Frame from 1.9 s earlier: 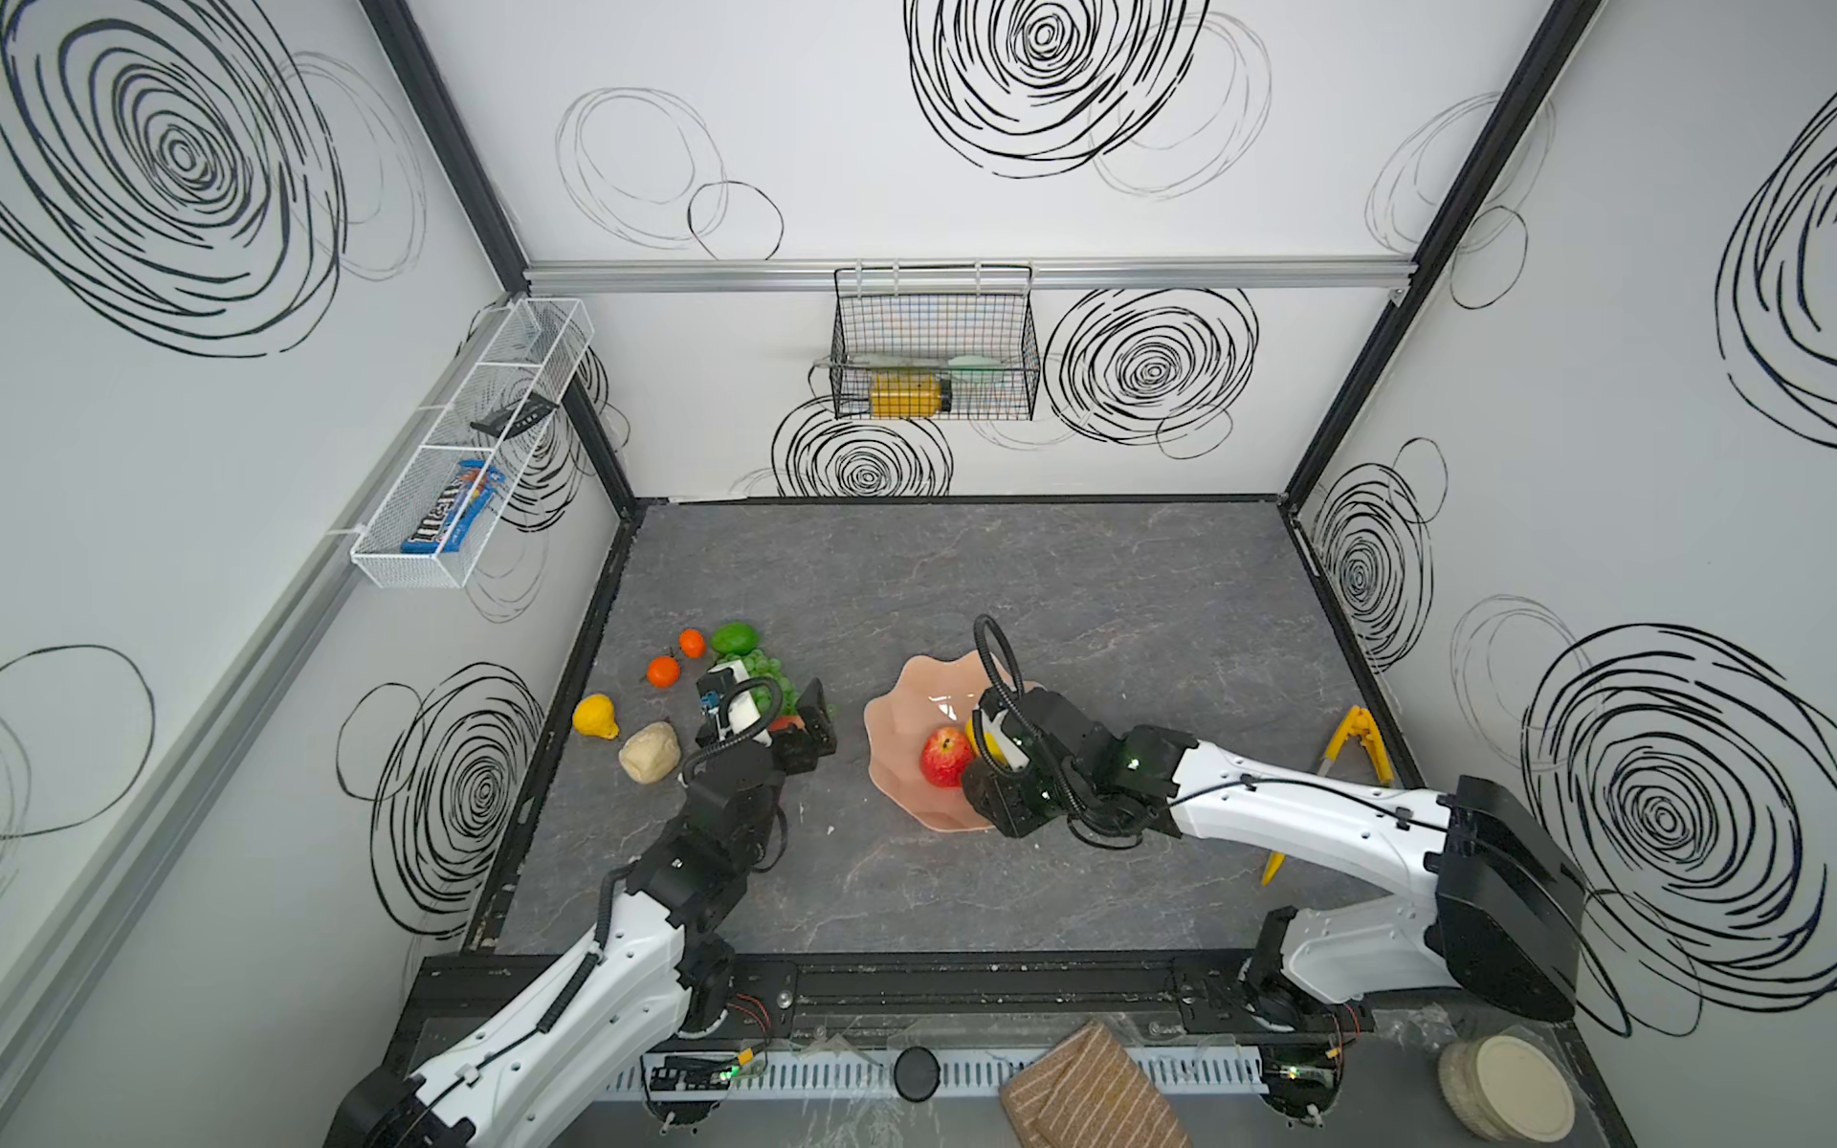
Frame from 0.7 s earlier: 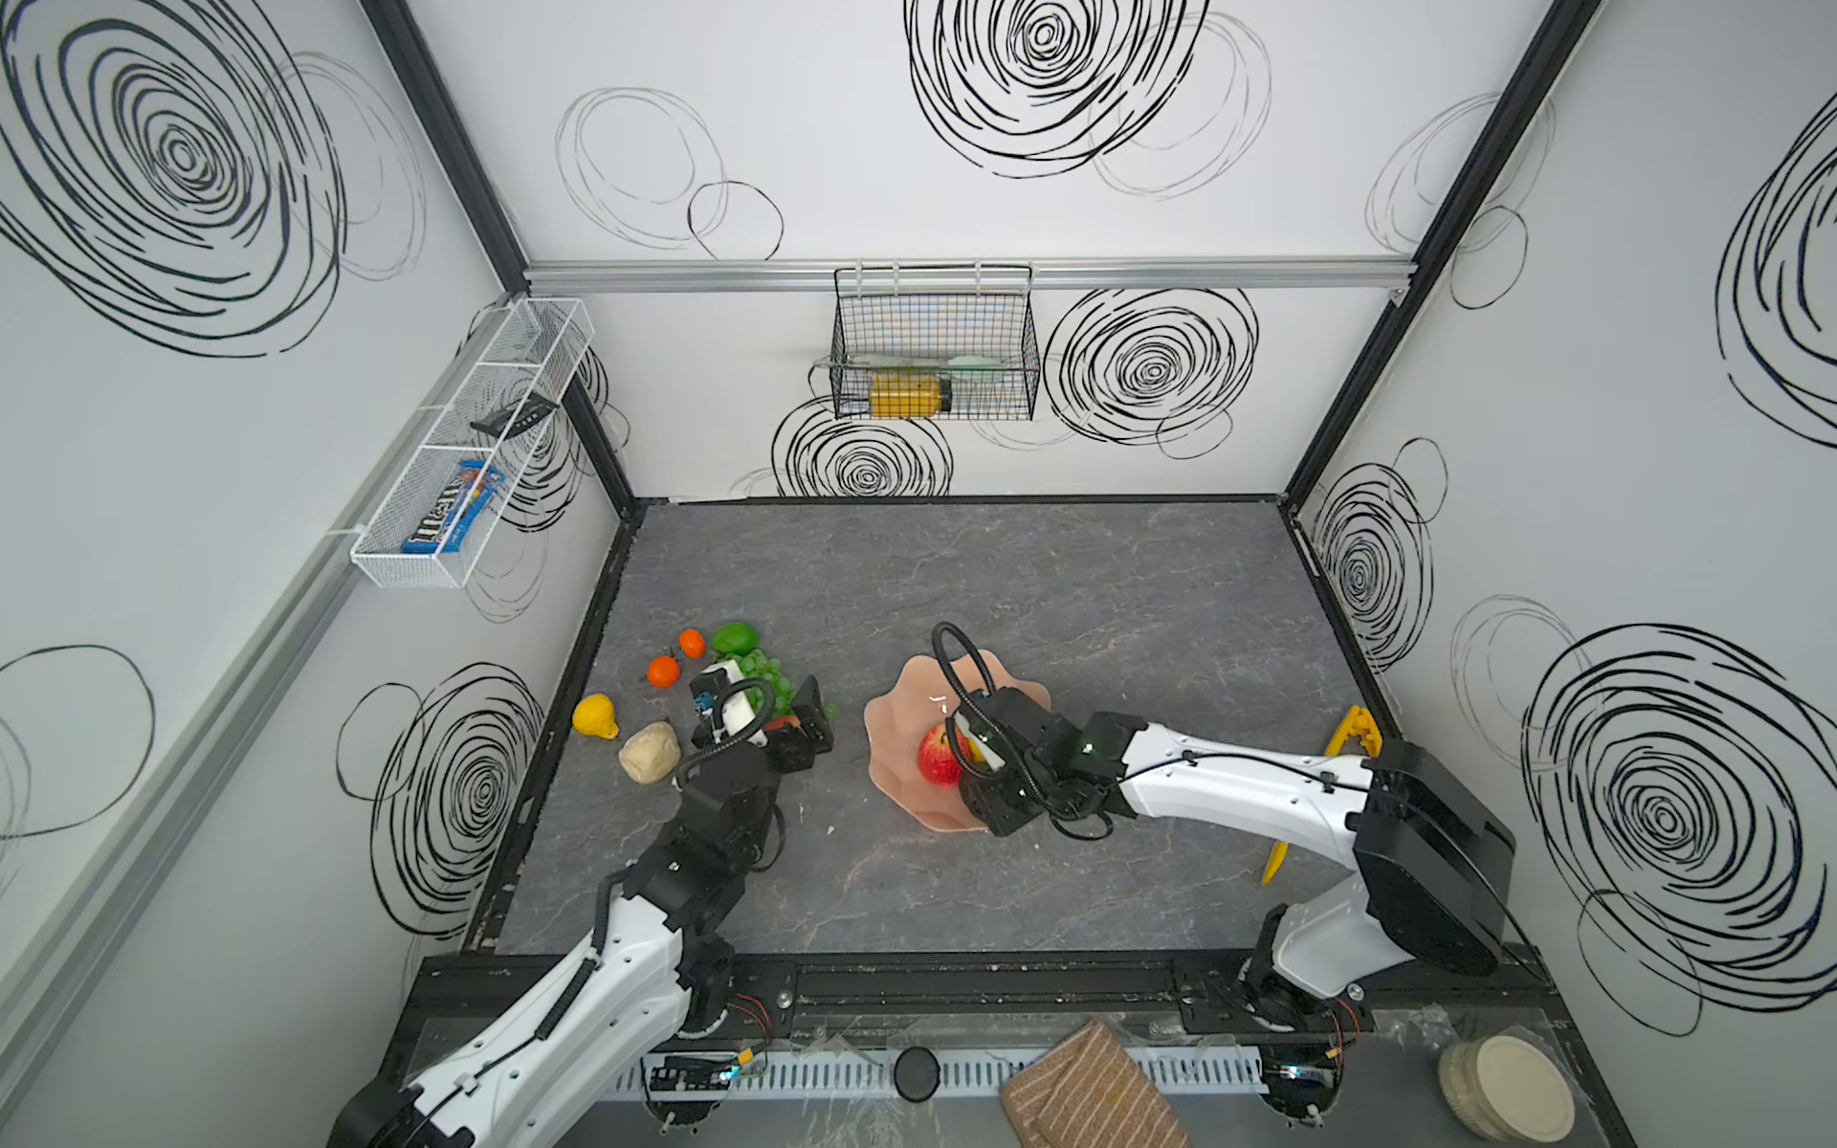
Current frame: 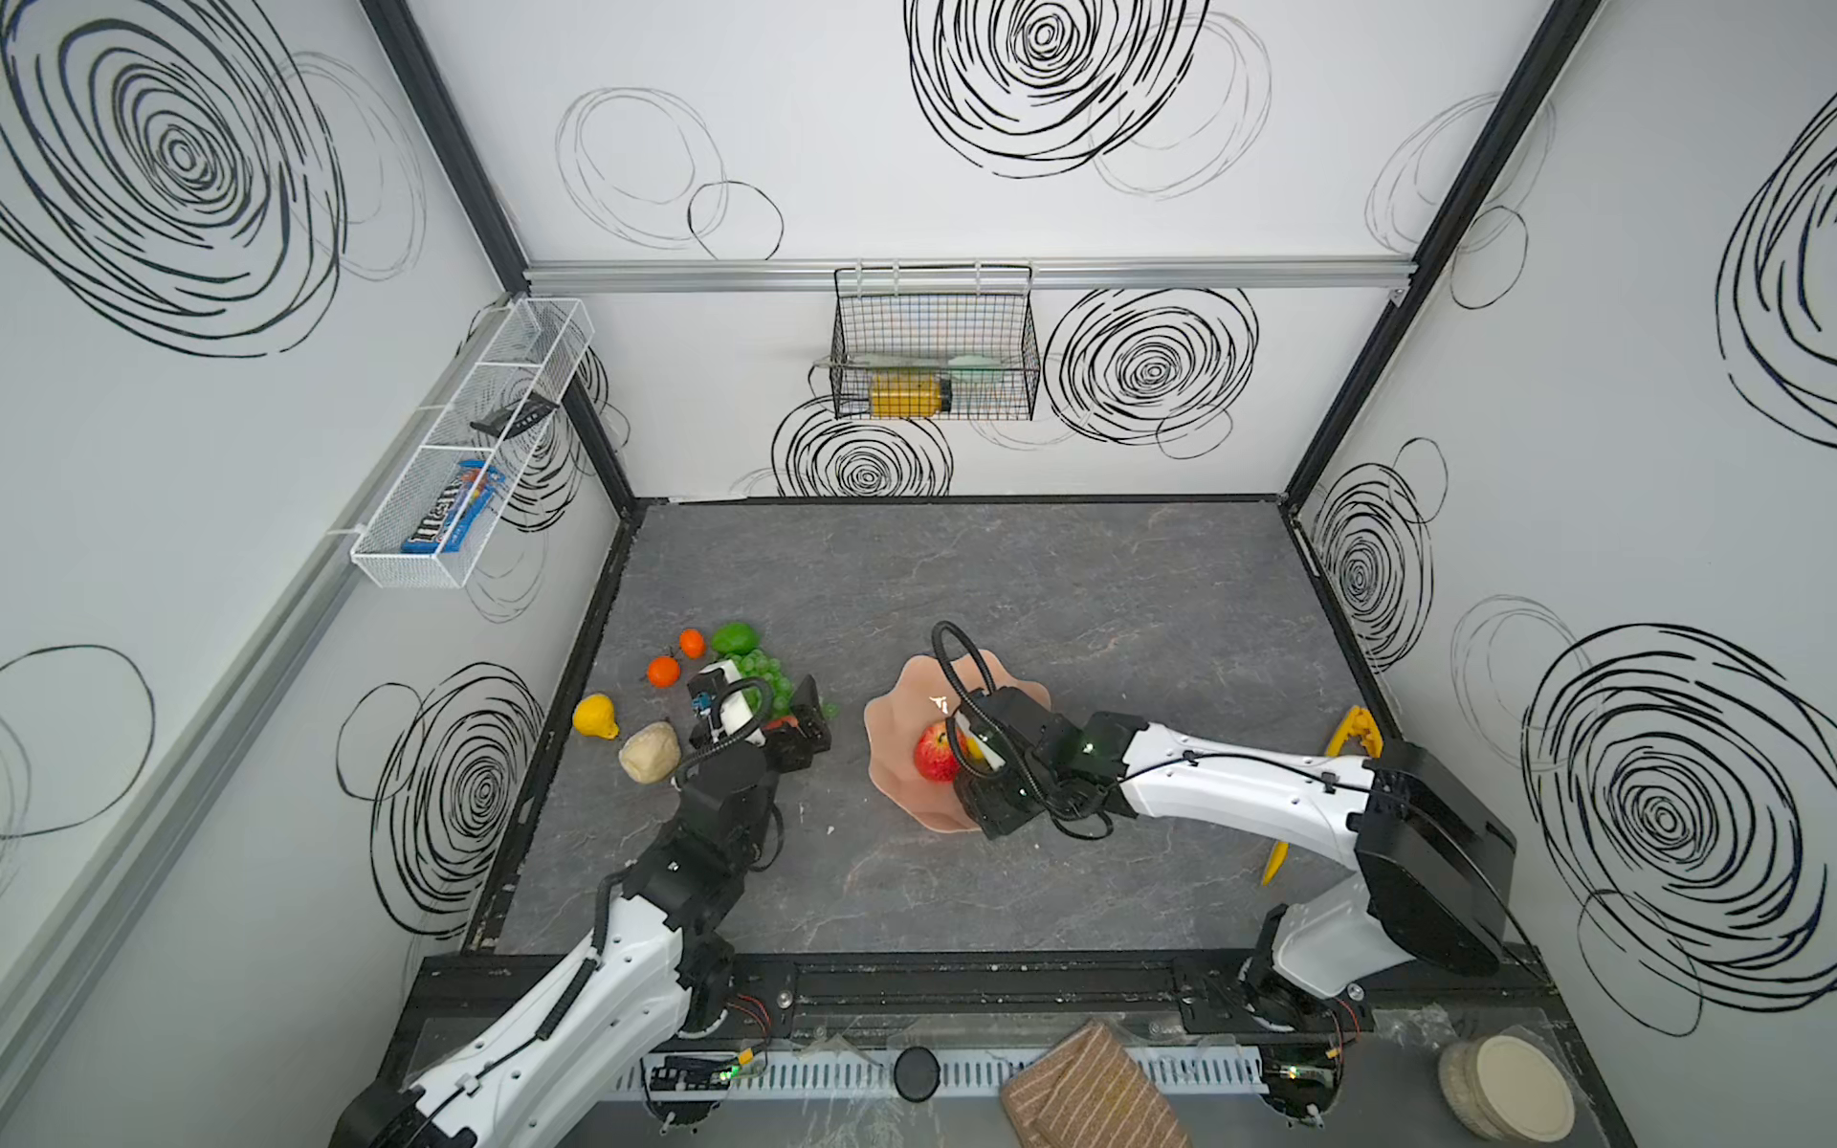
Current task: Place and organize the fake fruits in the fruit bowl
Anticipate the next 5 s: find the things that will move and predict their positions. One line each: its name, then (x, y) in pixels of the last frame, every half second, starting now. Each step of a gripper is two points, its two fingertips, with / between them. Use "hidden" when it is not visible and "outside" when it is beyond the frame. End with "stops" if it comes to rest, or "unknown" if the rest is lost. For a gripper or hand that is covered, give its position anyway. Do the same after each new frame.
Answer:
robot's left gripper: (740, 697)/(809, 679) (761, 706)/(827, 692) (744, 693)/(812, 665) (687, 724)/(753, 682) (604, 771)/(661, 708) (634, 781)/(687, 727) (663, 763)/(715, 717) (657, 769)/(703, 722) (662, 763)/(698, 724) (668, 744)/(702, 709) (672, 756)/(714, 716)
robot's right gripper: (967, 811)/(1008, 786) (972, 769)/(1019, 740) (1046, 722)/(1098, 711) (1055, 748)/(1103, 743) stops

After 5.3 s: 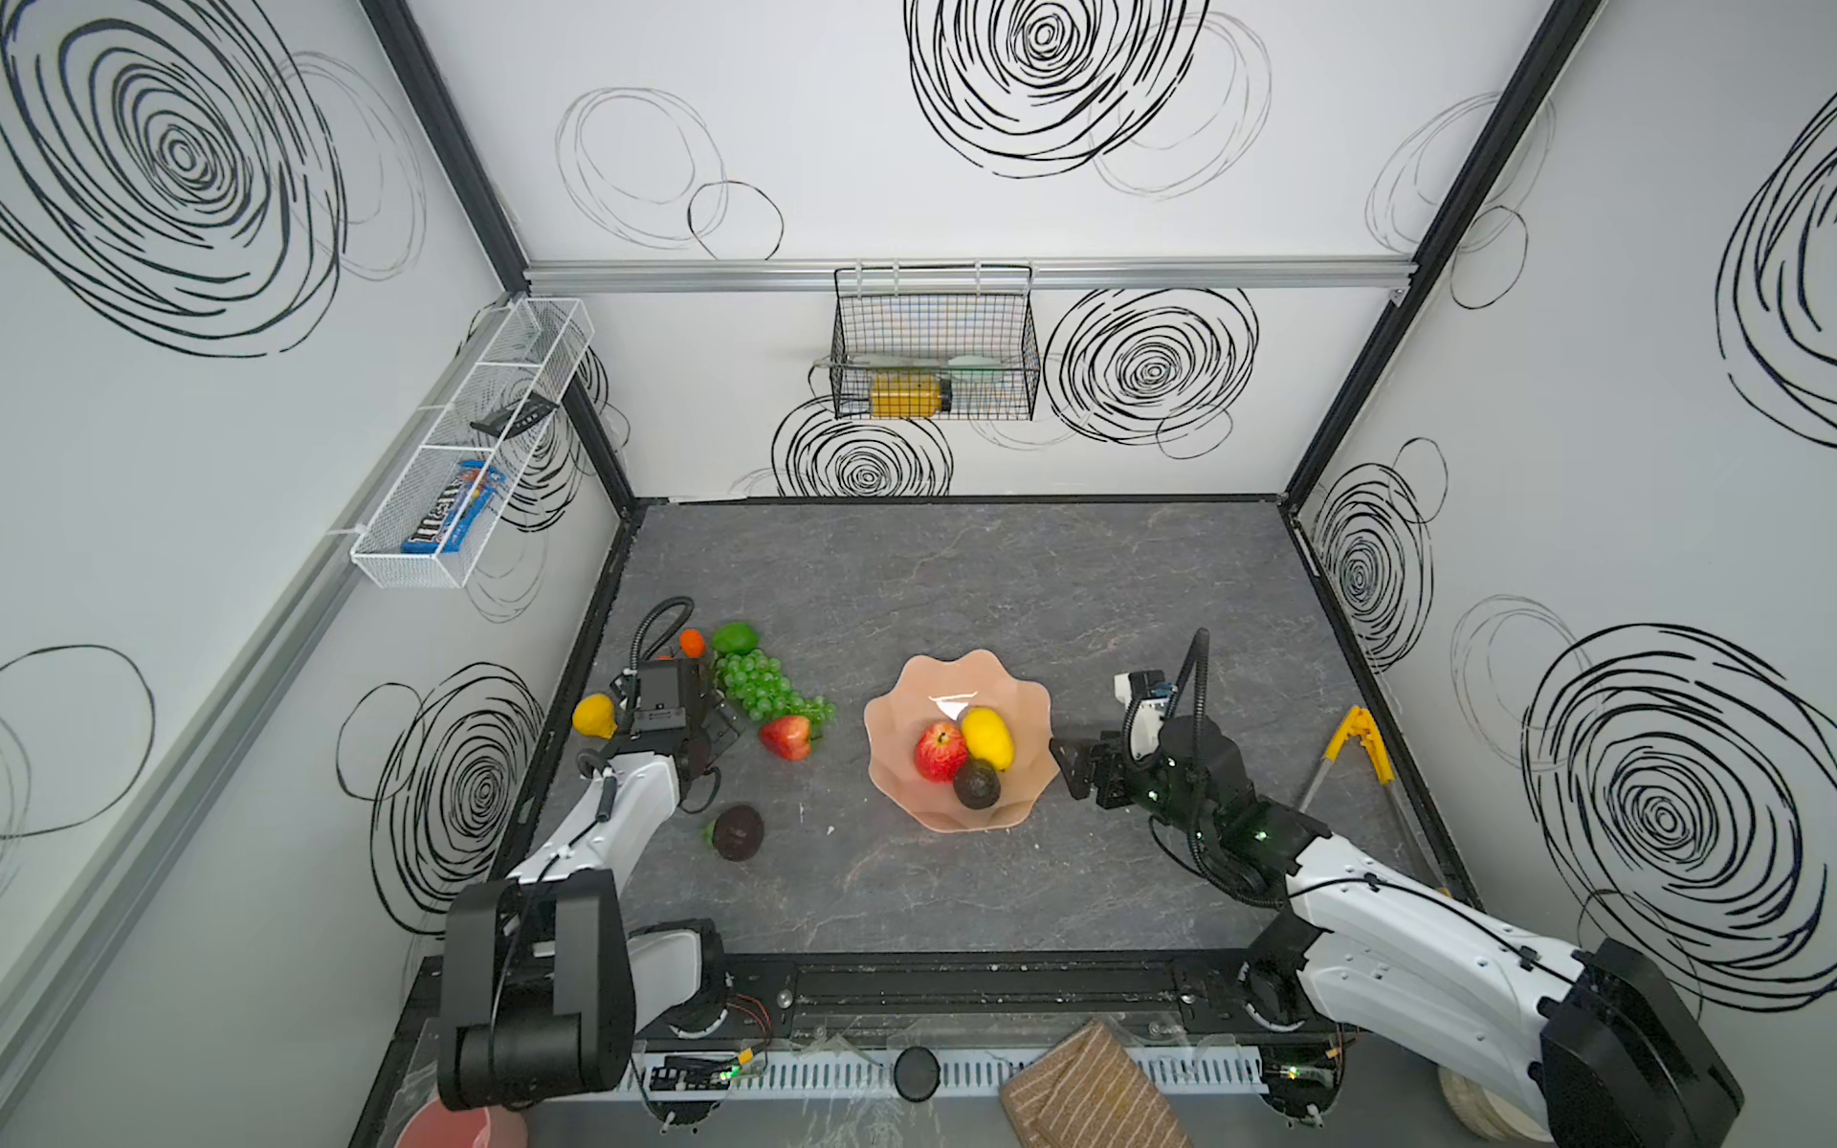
beige pear: hidden hidden hidden (792, 646) (930, 667) (1002, 701) (1006, 716) (1009, 725) (1015, 721) (1029, 691) (997, 674)
robot's left gripper: (674, 766)/(724, 719) (685, 754)/(730, 708) (694, 742)/(728, 705) (764, 674)/(805, 656) (934, 665)/(973, 683) (992, 698)/(1023, 729) (1007, 714)/(1035, 750) (1006, 716)/(1037, 755) (986, 703)/(1032, 761) (868, 683)/(933, 714) (803, 682)/(873, 691)
robot's right gripper: (1051, 744)/(1101, 737) (1051, 744)/(1101, 737) (1052, 743)/(1101, 737) (1048, 739)/(1094, 731) (1039, 700)/(1074, 699) (1020, 722)/(1049, 731) (1008, 713)/(1033, 722) (1003, 712)/(1021, 718) (1010, 701)/(1033, 703) (1021, 686)/(1050, 687) (984, 659)/(1013, 654)

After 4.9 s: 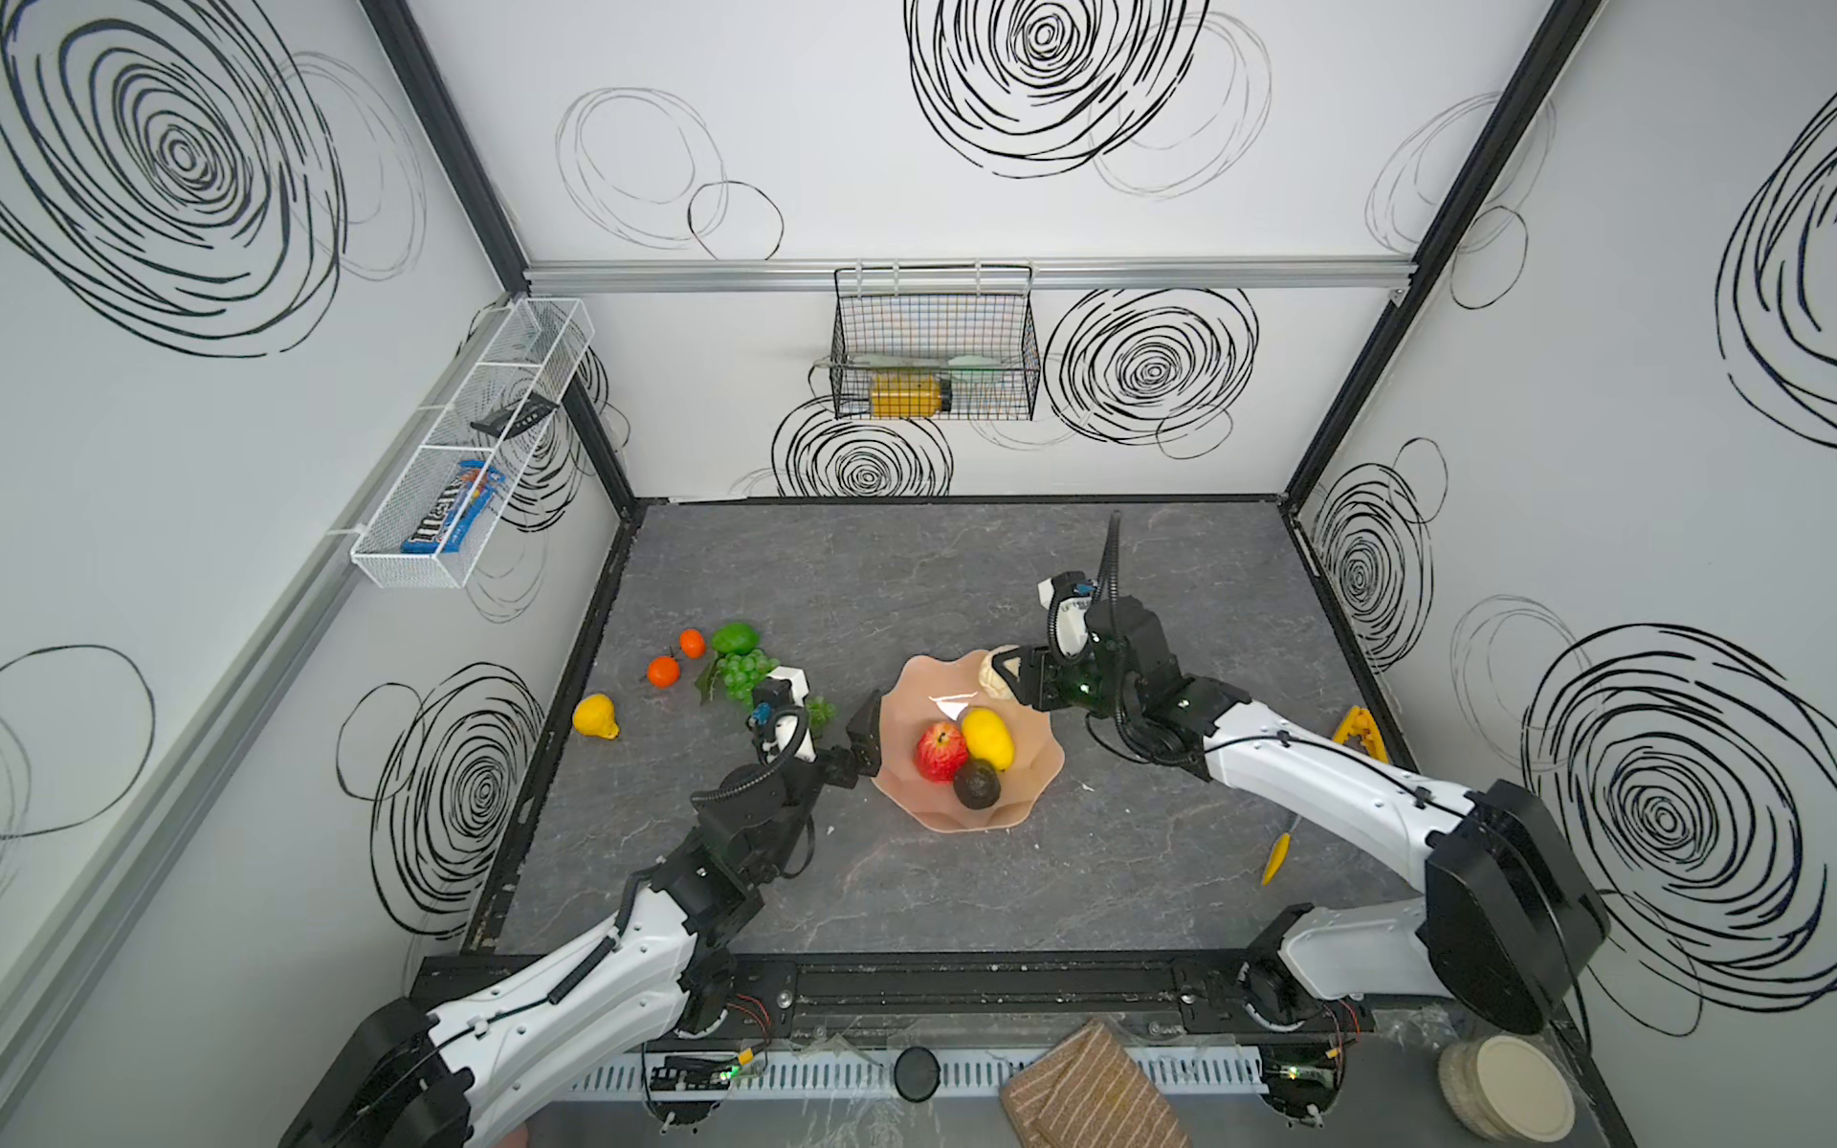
beige pear: (1007, 674) (967, 674) (947, 683) (941, 692) stops
robot's left gripper: (807, 682)/(877, 692) (796, 684)/(867, 690) (795, 684)/(865, 690) (795, 685)/(865, 691) (795, 685)/(865, 691) (793, 685)/(864, 690) (793, 686)/(864, 691) (796, 688)/(866, 693) (793, 688)/(861, 681) (745, 709)/(810, 679) (747, 743)/(808, 708)
robot's right gripper: (995, 661)/(1025, 658) (950, 662)/(980, 654) (925, 676)/(955, 664) (922, 690)/(952, 676) (926, 689)/(958, 673) (924, 691)/(962, 673) (920, 694)/(965, 672) (916, 681)/(971, 656) (998, 688)/(1058, 661) (1034, 701)/(1091, 688) (1037, 704)/(1092, 691)

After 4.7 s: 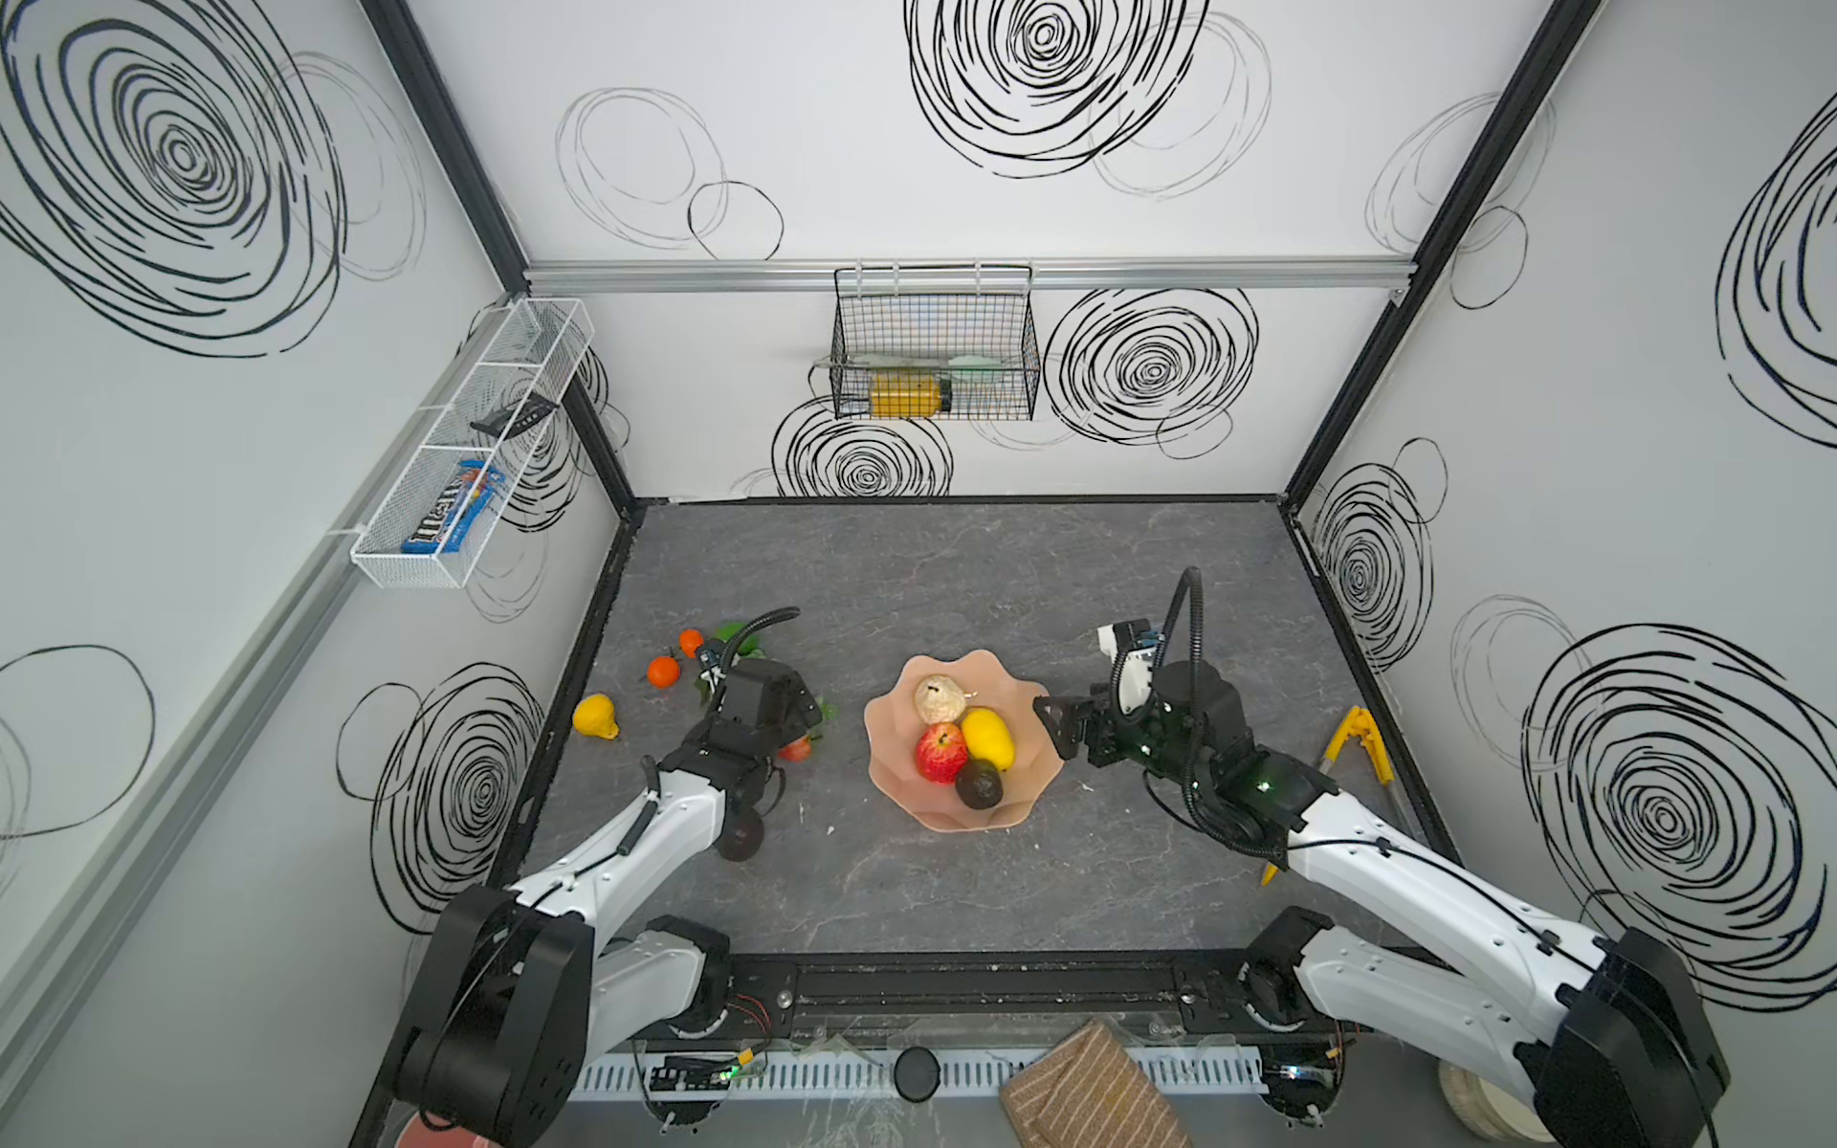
red strawberry: (786, 738) hidden (795, 746) (804, 754) (809, 759) (814, 765) (820, 773) (817, 779) (825, 783) (836, 749) (896, 736)
robot's left gripper: (734, 724)/(797, 688) (761, 746)/(815, 716) (780, 737)/(819, 714) (790, 738)/(819, 720) (789, 746)/(826, 724) (807, 741)/(833, 727) (799, 754)/(836, 733) (807, 763)/(847, 743) (818, 767)/(848, 752) (820, 732)/(845, 712) (897, 707)/(916, 687)
robot's right gripper: (1035, 702)/(1091, 689) (1037, 706)/(1092, 694) (1030, 713)/(1086, 700) (1027, 714)/(1081, 704) (1019, 714)/(1071, 707) (1016, 716)/(1068, 709) (1012, 720)/(1063, 713) (1011, 721)/(1062, 714) (1010, 722)/(1061, 715) (985, 742)/(1035, 726) (939, 769)/(979, 734)

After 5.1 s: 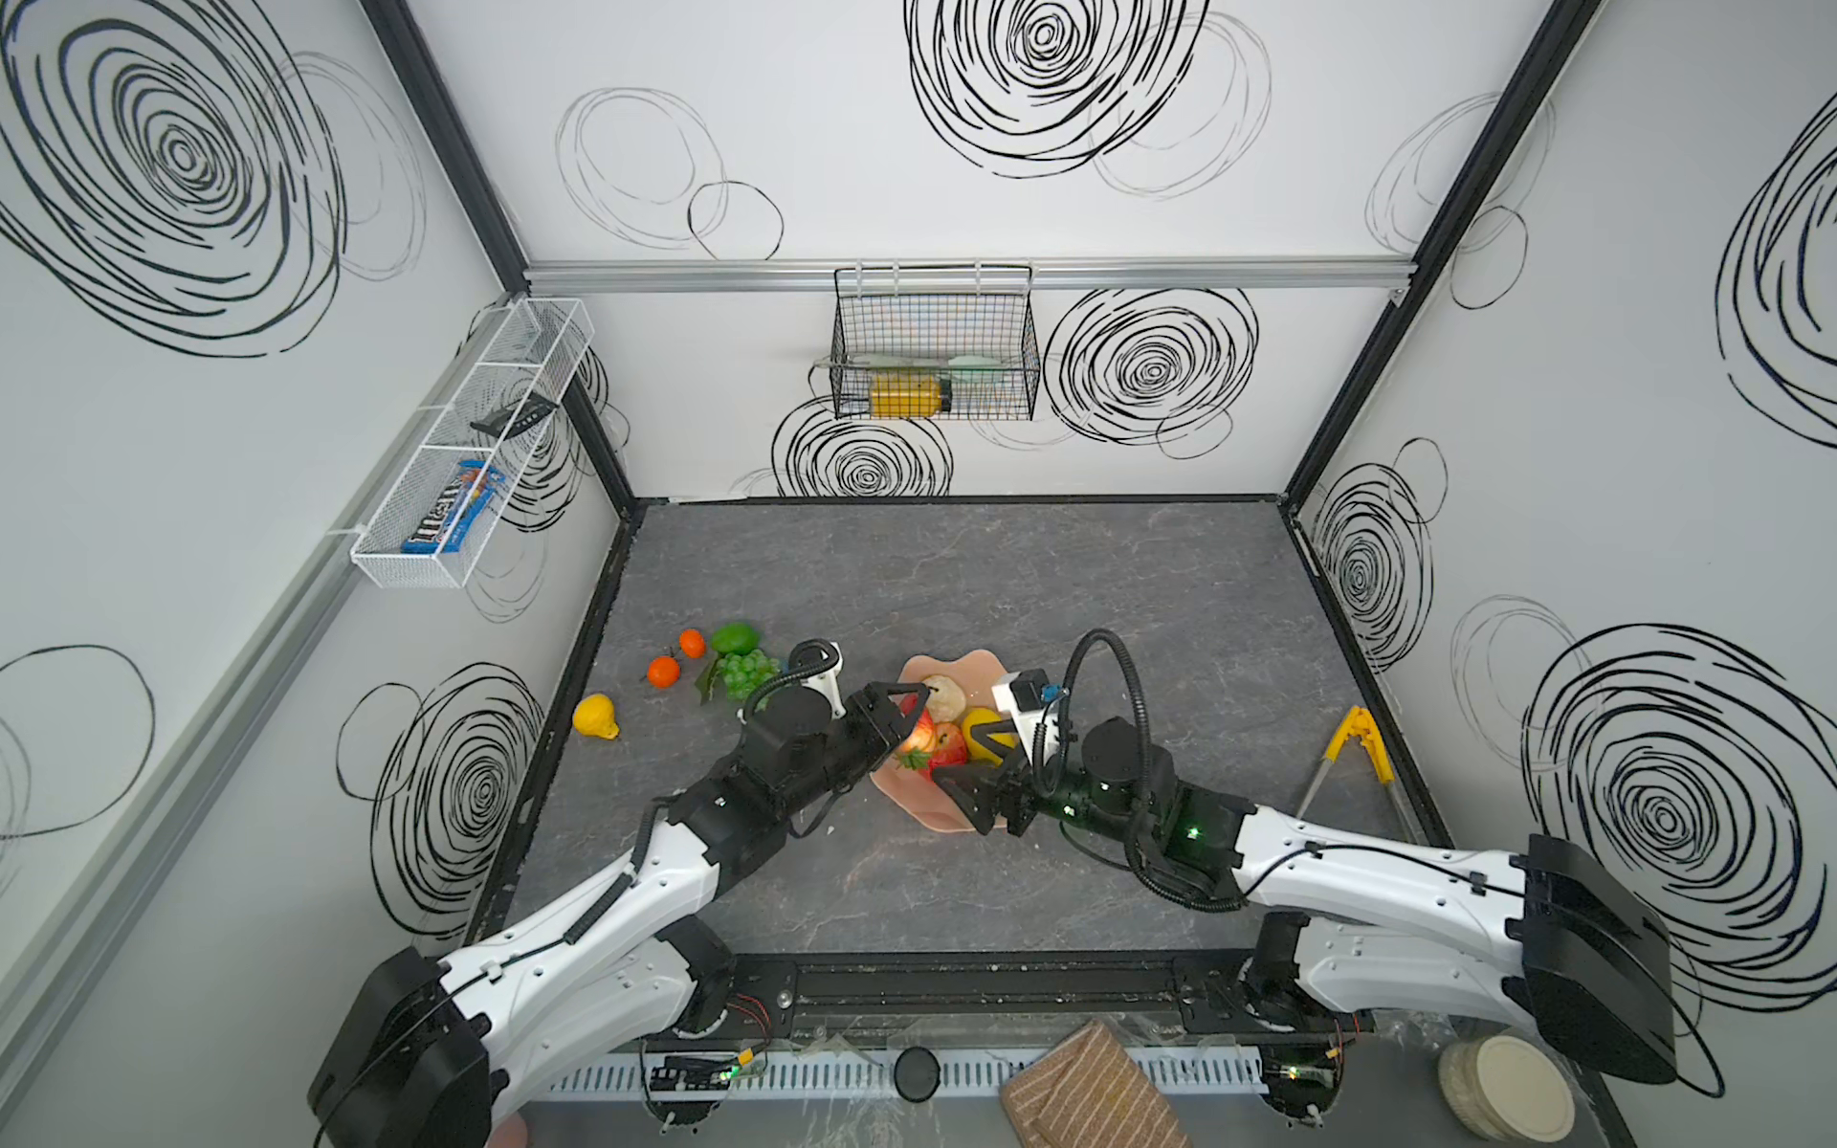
red strawberry: (910, 735) (939, 746) (950, 749) (969, 735) (989, 719) (1014, 699) (1024, 705) (1029, 718) stops
robot's left gripper: (908, 710)/(926, 690) (932, 721)/(950, 701) (942, 727)/(961, 707) (943, 723)/(962, 702) (883, 692)/(925, 666) (795, 692)/(855, 677) (784, 716)/(847, 706) stops
robot's right gripper: (932, 773)/(971, 734) (916, 780)/(958, 736) (924, 764)/(966, 730) (931, 758)/(964, 732) (981, 730)/(1013, 710) (1006, 707)/(1032, 697) (984, 689)/(1011, 682) (1004, 729)/(1032, 723) (1007, 735)/(1037, 728) (1009, 735)/(1046, 727) (1020, 728)/(1055, 720)

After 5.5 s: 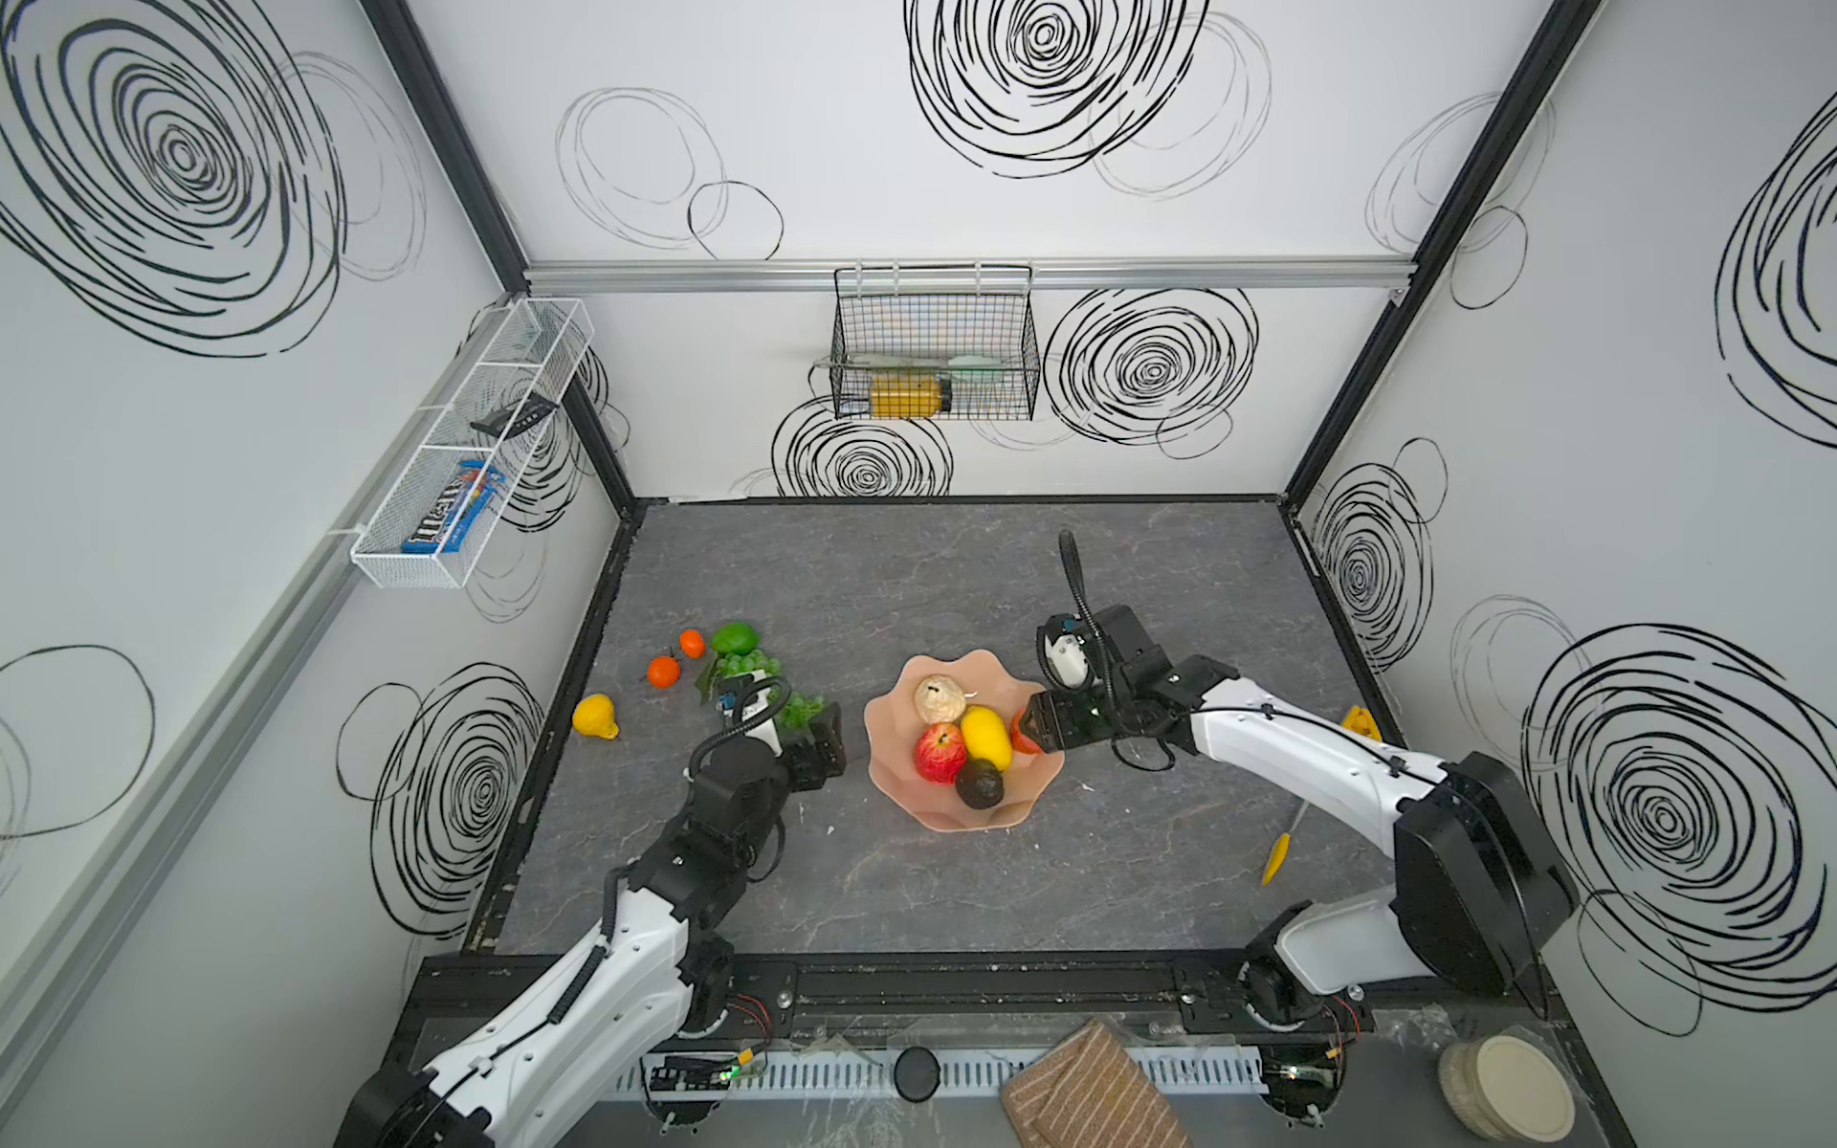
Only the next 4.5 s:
robot's left gripper: (772, 717)/(836, 707) (772, 716)/(836, 699) (704, 703)/(764, 660) (618, 707)/(666, 648) (575, 732)/(619, 672) (574, 735)/(612, 681) (587, 739)/(618, 693) (588, 730)/(611, 693) (596, 724)/(615, 691) (644, 696)/(660, 662)
robot's right gripper: (1021, 727)/(1060, 718) (1030, 699)/(1086, 685) (1056, 723)/(1109, 710) (1054, 736)/(1103, 722) (1045, 744)/(1093, 734) stops

